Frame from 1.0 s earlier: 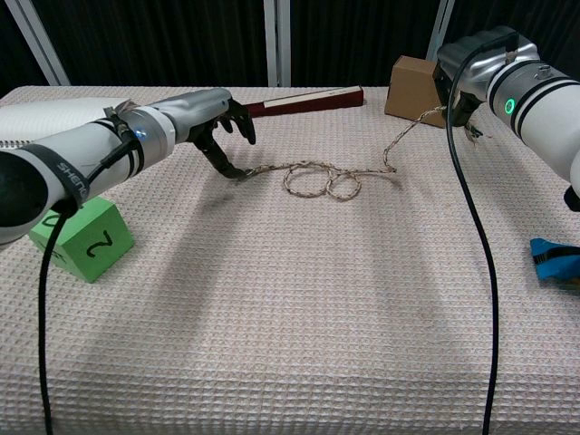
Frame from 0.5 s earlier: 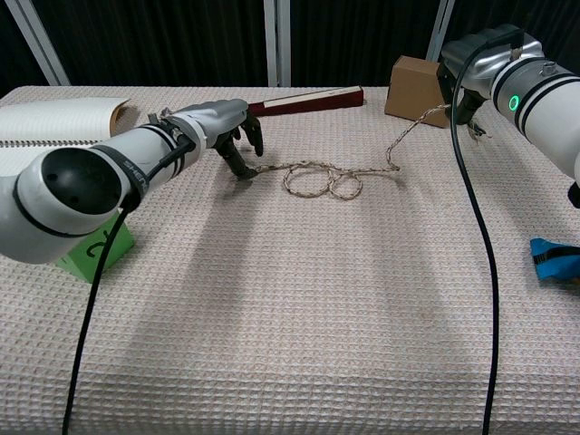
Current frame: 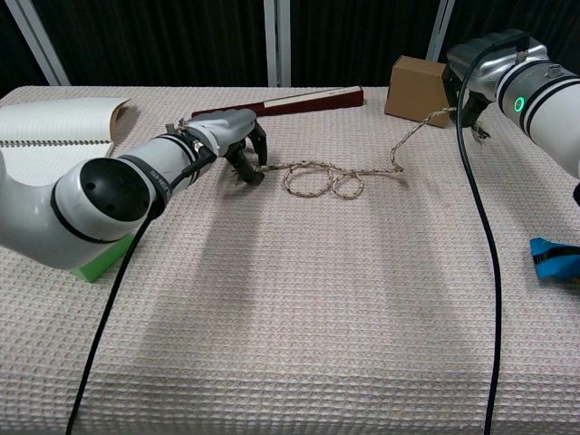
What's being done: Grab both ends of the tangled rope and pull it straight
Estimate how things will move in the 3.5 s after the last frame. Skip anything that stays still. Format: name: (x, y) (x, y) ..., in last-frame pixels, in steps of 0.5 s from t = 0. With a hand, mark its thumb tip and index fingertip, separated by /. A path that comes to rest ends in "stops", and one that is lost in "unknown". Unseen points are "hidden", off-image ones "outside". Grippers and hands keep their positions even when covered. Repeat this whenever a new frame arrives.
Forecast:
beige braided rope: (356, 166) (358, 167) (362, 168) (344, 163) (325, 160) (308, 171) (314, 183) (314, 183)
left robot hand: (260, 179)/(263, 164) (252, 176)/(256, 165) (177, 163)/(180, 152) (90, 160)/(93, 149) (59, 160)/(62, 149) (44, 160)/(47, 150) (33, 150)/(43, 112) outside
right robot hand: (463, 124)/(455, 118) (466, 126)/(458, 119) (522, 113)/(520, 103) (578, 121)/(578, 111) outside (576, 160)/(575, 150) (578, 162)/(569, 98) outside

